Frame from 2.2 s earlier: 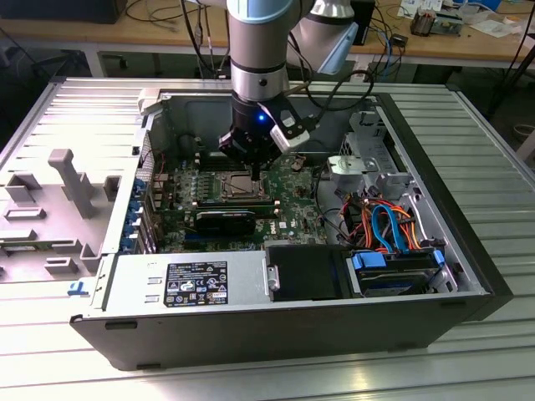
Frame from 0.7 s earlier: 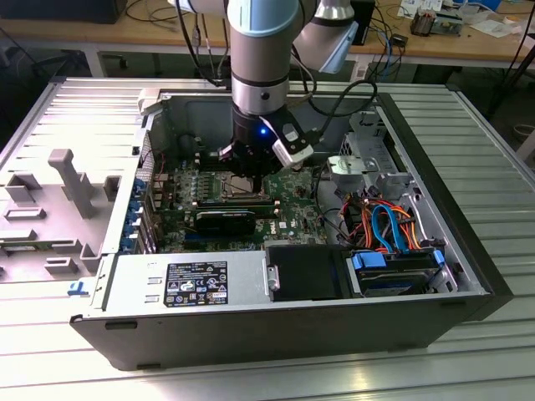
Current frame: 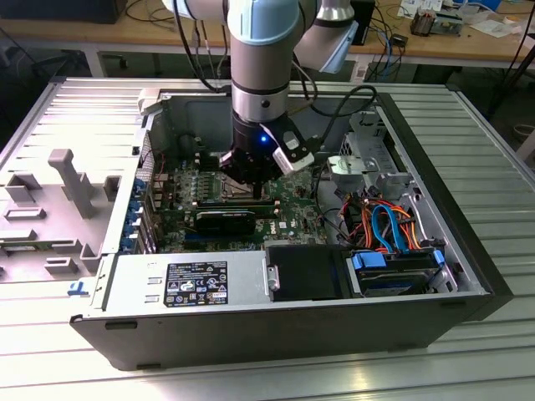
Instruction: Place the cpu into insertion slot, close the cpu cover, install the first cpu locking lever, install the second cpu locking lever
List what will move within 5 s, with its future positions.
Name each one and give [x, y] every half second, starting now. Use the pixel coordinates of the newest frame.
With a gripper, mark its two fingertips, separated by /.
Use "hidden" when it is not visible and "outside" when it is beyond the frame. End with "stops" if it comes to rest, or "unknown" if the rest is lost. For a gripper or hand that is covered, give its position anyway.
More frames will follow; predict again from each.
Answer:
gripper: [257, 195]/[256, 195] [256, 193]/[256, 193] [256, 194]/[256, 194] [255, 193]/[254, 193] [253, 194]/[253, 194] [249, 195]/[248, 195] [243, 195]/[242, 196] [238, 197]/[238, 197] [232, 199]/[232, 199] [226, 200]/[226, 200] [221, 200]/[221, 200]

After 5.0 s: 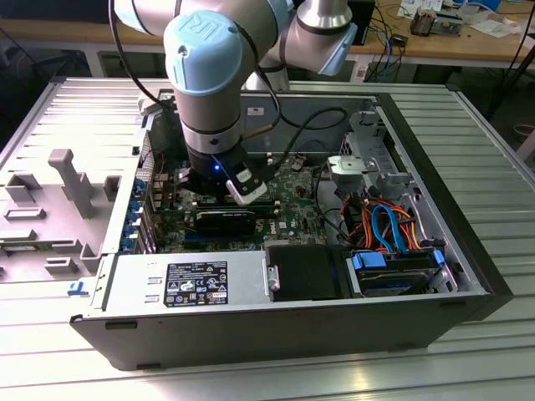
gripper: [221, 200]/[221, 200] [219, 200]/[218, 200] [217, 199]/[217, 199] [217, 198]/[217, 198] [217, 197]/[217, 197] [217, 198]/[217, 198] [217, 198]/[217, 198] [217, 199]/[217, 199] [217, 197]/[217, 197] [223, 197]/[223, 197] [234, 194]/[233, 194]

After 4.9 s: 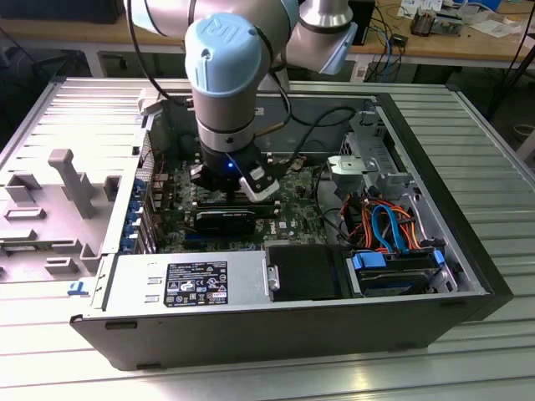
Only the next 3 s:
gripper: [231, 195]/[231, 195] [240, 189]/[240, 189] [242, 185]/[242, 185] [243, 182]/[242, 182] [244, 185]/[243, 185] [244, 185]/[244, 185] [244, 180]/[244, 180]

